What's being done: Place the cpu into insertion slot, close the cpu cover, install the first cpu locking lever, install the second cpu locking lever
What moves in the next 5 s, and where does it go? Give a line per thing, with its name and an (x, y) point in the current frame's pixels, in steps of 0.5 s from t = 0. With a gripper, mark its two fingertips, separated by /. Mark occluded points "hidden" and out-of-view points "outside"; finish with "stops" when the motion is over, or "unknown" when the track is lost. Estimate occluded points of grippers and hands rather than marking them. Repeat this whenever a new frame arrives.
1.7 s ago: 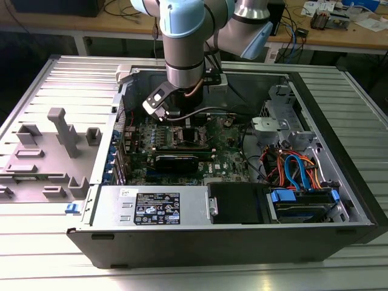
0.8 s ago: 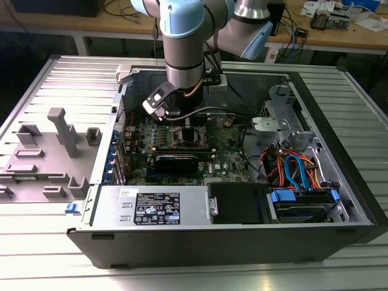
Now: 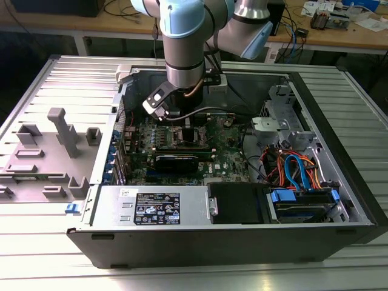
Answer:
gripper: (189, 144)/(188, 132) (189, 144)/(188, 132) (189, 144)/(188, 131) (189, 144)/(188, 130) (189, 144)/(188, 130) (189, 144)/(188, 129) (189, 142)/(189, 128) (189, 140)/(189, 126) (190, 135)/(189, 127) (190, 130)/(190, 129) (189, 130)/(189, 130)

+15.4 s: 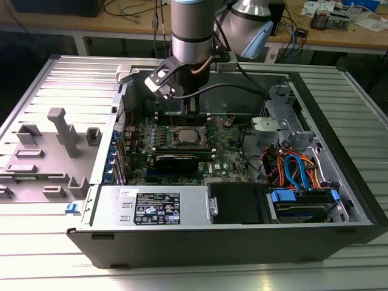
gripper: (190, 121)/(190, 121) (190, 119)/(190, 119) (192, 119)/(191, 118) (192, 119)/(192, 118) (193, 119)/(193, 118) (198, 119)/(198, 118) (203, 119)/(203, 119) stops

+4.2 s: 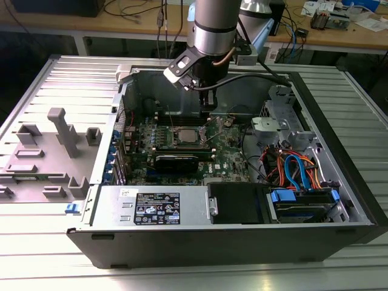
gripper: (204, 117)/(204, 117) (204, 117)/(204, 117) (205, 117)/(205, 117) (206, 117)/(206, 117) (207, 117)/(207, 117) (208, 117)/(208, 117) (208, 117)/(208, 117) (208, 117)/(208, 117) (210, 117)/(210, 117) (214, 117)/(214, 117) (217, 117)/(217, 117)

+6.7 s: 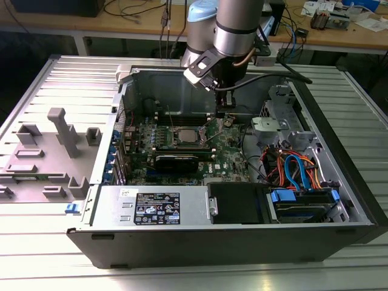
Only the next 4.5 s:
gripper: (220, 117)/(220, 117) (224, 118)/(224, 117) (226, 118)/(226, 117) (226, 118)/(226, 117) (228, 118)/(228, 118) (229, 120)/(229, 120) (229, 122)/(229, 122) (225, 124)/(225, 124) (221, 124)/(221, 123) (221, 124)/(221, 123)

